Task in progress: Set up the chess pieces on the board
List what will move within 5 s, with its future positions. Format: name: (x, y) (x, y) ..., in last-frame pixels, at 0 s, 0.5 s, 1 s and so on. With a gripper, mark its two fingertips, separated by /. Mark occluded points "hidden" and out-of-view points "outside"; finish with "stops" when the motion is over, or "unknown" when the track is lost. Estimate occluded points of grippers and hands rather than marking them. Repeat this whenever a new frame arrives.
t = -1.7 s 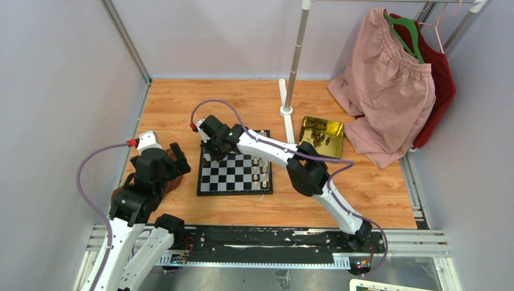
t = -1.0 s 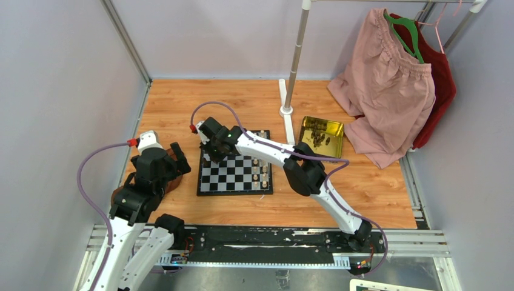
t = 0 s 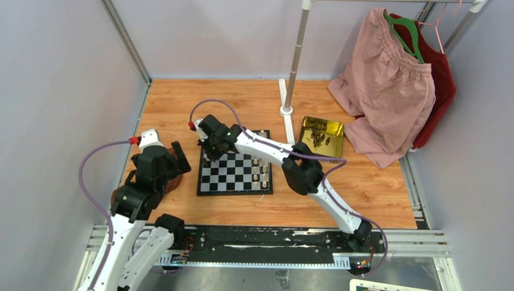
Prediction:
black and white chessboard: (235, 163) (235, 163) (235, 163) (235, 163) (235, 163) (237, 163) (241, 163) (247, 163) (250, 163) stops
dark chess piece: hidden (209, 156) (209, 156) (209, 156) (209, 156) (211, 156) (214, 156) (221, 156) (223, 156) stops
left gripper: (175, 141)/(133, 156) (186, 130)/(153, 140) (202, 160)/(191, 158) (197, 162)/(190, 162) (200, 161)/(195, 163) (203, 161)/(198, 163) (206, 159)/(202, 162) (212, 160)/(209, 163) (215, 159)/(211, 162) (215, 158)/(211, 162) (215, 155)/(206, 162)
right gripper: (210, 159)/(217, 157) (229, 141)/(237, 139) (254, 130)/(262, 127) (259, 133)/(267, 130) (264, 132)/(272, 130) (275, 130)/(283, 128) (295, 130)/(304, 129) (313, 137)/(322, 136) (315, 140)/(324, 139) stops

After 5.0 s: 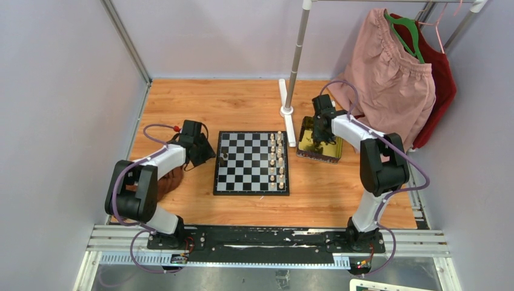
left gripper: (215, 155)/(206, 162) (211, 158)/(198, 165) (210, 158)/(193, 167) (208, 158)/(189, 168) (204, 158)/(184, 167) (195, 148)/(178, 161) (189, 140)/(169, 157) (189, 141)/(163, 159) stops
right gripper: (317, 143)/(324, 141) (319, 142)/(323, 141) (319, 139)/(323, 138) (314, 135)/(318, 134) (284, 123)/(288, 122) (248, 125)/(252, 124) (227, 137)/(231, 135) (222, 143)/(226, 141) stops

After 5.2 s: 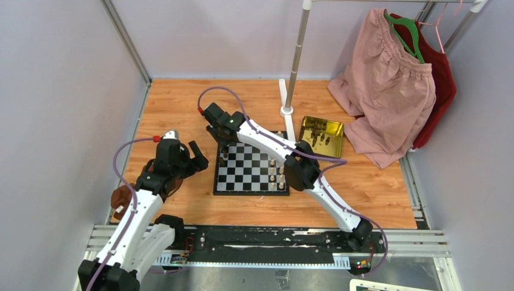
left gripper: (192, 141)/(163, 159) (190, 135)/(160, 148) (193, 123)/(162, 133) (196, 119)/(165, 128) (197, 120)/(165, 129) (198, 122)/(165, 130) (198, 122)/(166, 131) (198, 124)/(166, 132) (197, 125)/(165, 133) stops
right gripper: (221, 145)/(228, 143) (235, 131)/(243, 128) (282, 125)/(291, 123) (313, 131)/(321, 129) (319, 135)/(327, 135) (324, 139)/(332, 139) (325, 140)/(331, 140) (321, 140)/(325, 139) (292, 138)/(296, 137) (262, 136)/(266, 134) (240, 136)/(244, 135)

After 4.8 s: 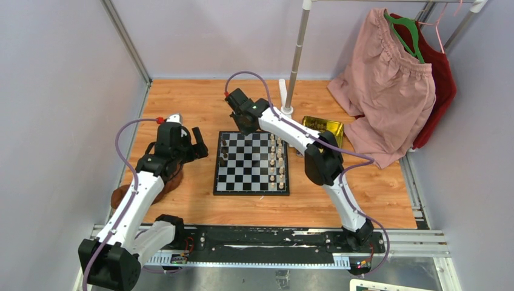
left gripper: (195, 128)/(162, 135) (196, 129)/(162, 136) (196, 129)/(162, 136) (194, 125)/(161, 133) (215, 114)/(185, 119) (244, 113)/(218, 114) (253, 116)/(230, 114) (254, 119)/(234, 117) (257, 114)/(234, 112) (259, 110)/(234, 107) (260, 107)/(233, 104)
right gripper: (243, 134)/(247, 133) (238, 143)/(242, 141) (238, 145)/(242, 143) (236, 145)/(244, 142) (256, 125)/(266, 121) (290, 121)/(300, 120) (307, 122)/(316, 121) (315, 124)/(324, 124) (317, 129)/(325, 129) (318, 135)/(326, 134) (319, 136)/(326, 136)

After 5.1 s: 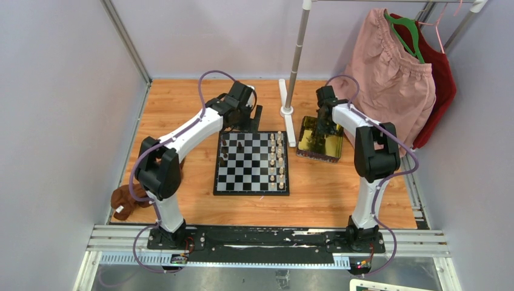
dark chess piece: (323, 137) (323, 135) (324, 130) hidden hidden (246, 151) stops
left gripper: (259, 106)/(233, 104) (257, 106)/(230, 103) (250, 108)/(222, 106) (231, 114)/(201, 113) (216, 117)/(184, 118) (212, 119)/(181, 120) (212, 118)/(181, 120) (214, 117)/(183, 118) (217, 115)/(186, 116) (220, 113)/(189, 113) (222, 113)/(193, 114)
right gripper: (319, 137)/(326, 137) (321, 135)/(325, 135) (316, 128)/(320, 128) (280, 125)/(284, 124) (251, 141)/(255, 139) (243, 150)/(247, 148) (243, 152)/(248, 151) (250, 146)/(256, 144) (263, 134)/(271, 131) (279, 124)/(287, 121) (311, 128)/(319, 126)

